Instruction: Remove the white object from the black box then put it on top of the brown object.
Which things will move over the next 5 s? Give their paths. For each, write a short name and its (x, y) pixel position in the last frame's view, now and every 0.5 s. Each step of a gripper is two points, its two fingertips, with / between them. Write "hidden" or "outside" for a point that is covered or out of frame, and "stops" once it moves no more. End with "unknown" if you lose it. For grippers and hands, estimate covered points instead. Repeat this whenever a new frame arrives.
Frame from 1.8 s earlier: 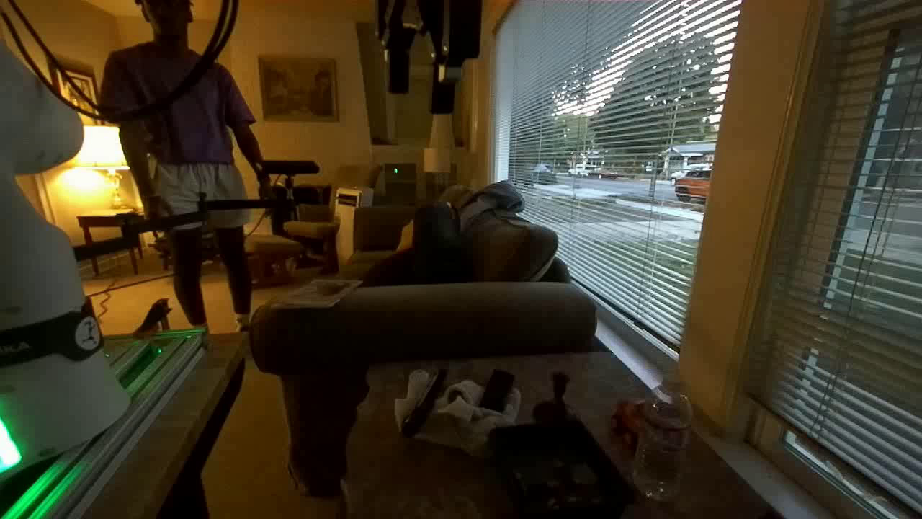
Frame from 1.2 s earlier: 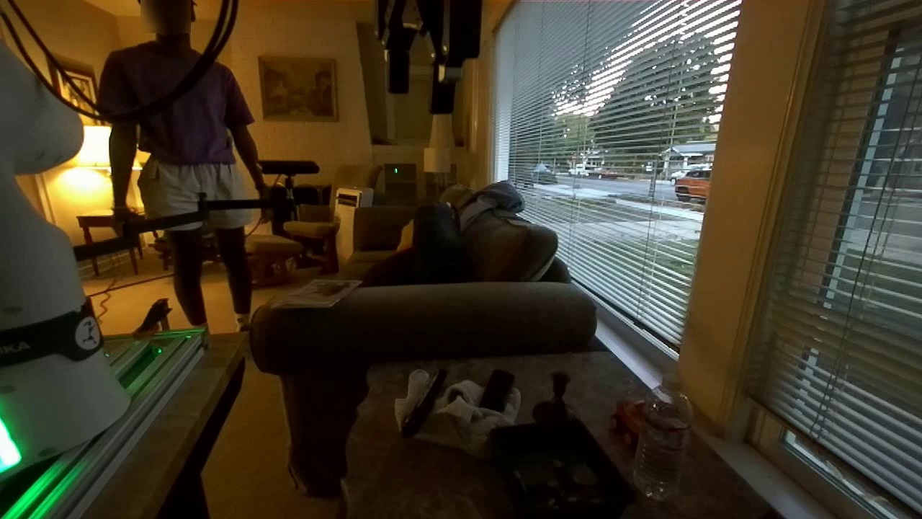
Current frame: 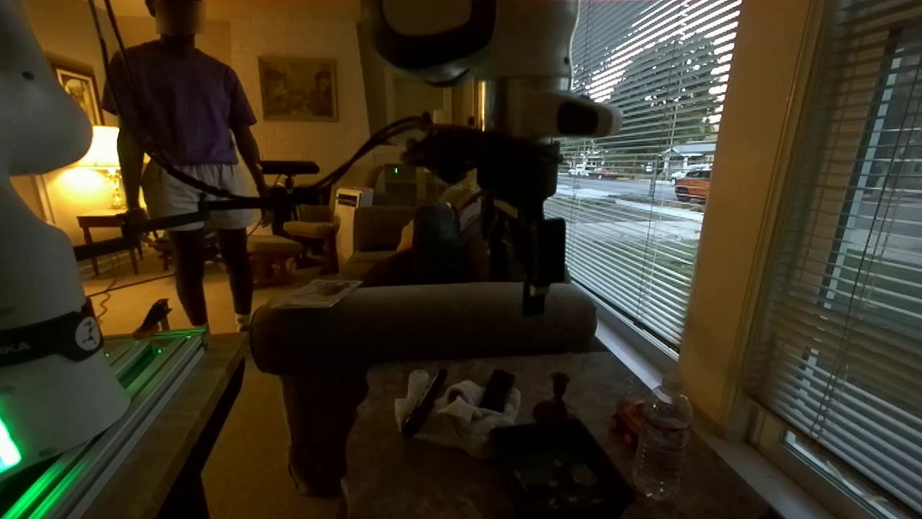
gripper: (533, 312)/(500, 280) (550, 363)/(510, 333) (553, 368)/(513, 338) (552, 380)/(513, 348) (581, 412)/(542, 377) (603, 433)/(563, 396) (601, 448)/(566, 412) (595, 457)/(565, 419) (592, 458)/(563, 419) (588, 482)/(560, 441) (596, 486)/(565, 446)

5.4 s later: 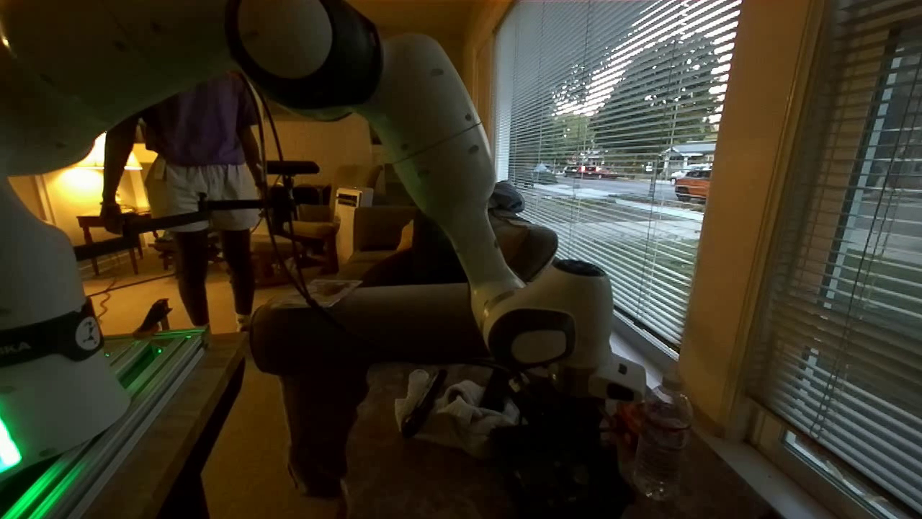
gripper: (595, 491)/(563, 451) (596, 492)/(568, 457) (603, 491)/(574, 456) (604, 491)/(573, 454) (599, 487)/(569, 452) (594, 484)/(564, 447) (589, 487)/(560, 451) (596, 486)/(573, 455) (600, 490)/(577, 458) (598, 491)/(578, 463) (597, 488)/(583, 468)

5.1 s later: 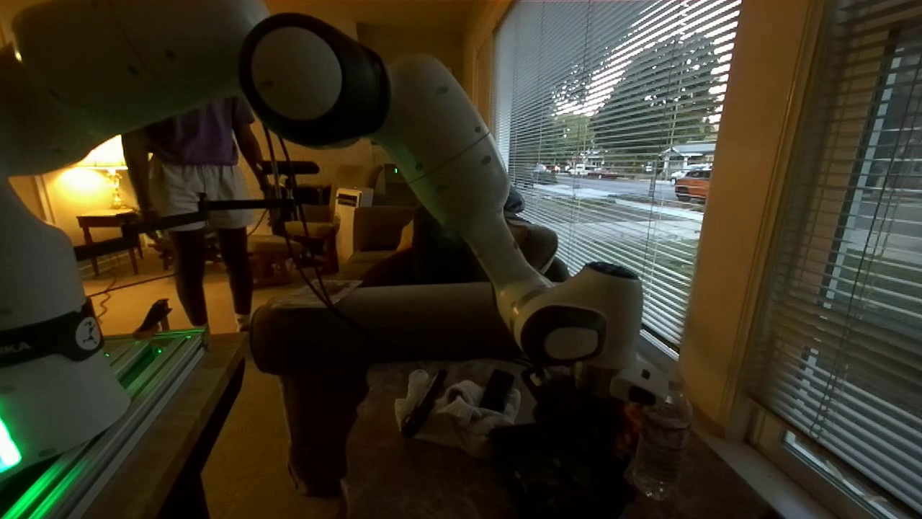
small white object: (583, 474) (583, 472) (575, 442) (568, 409) (560, 370) (549, 359) (551, 364) (555, 370) stops
gripper: (597, 488)/(583, 468) (594, 483)/(580, 464) (585, 459)/(572, 442) (579, 420)/(566, 405) (569, 375)/(556, 363) (558, 366)/(546, 355) (561, 369)/(548, 358) (563, 377)/(551, 365) (568, 380)/(555, 369) stops

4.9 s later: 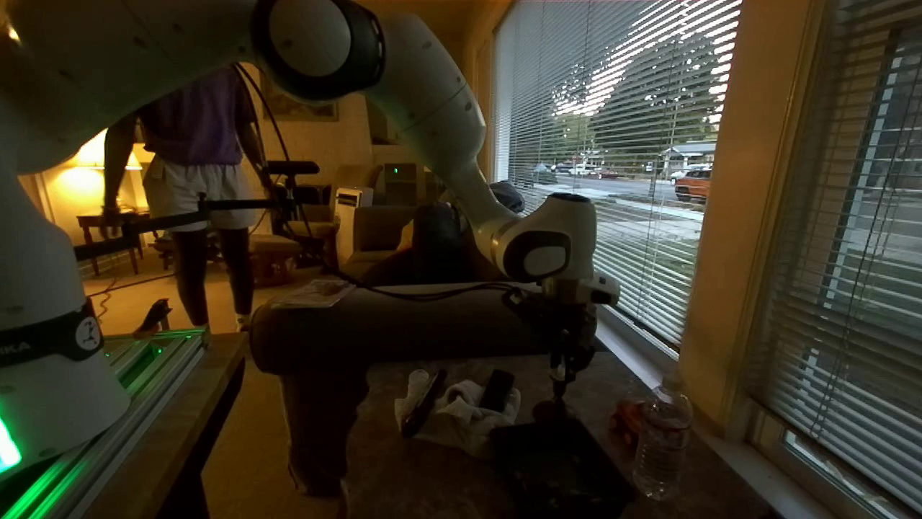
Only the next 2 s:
gripper: (570, 380)/(557, 369) (576, 383)/(550, 361) (577, 367)/(549, 344) (556, 324)/(530, 305) (532, 302)/(506, 282)

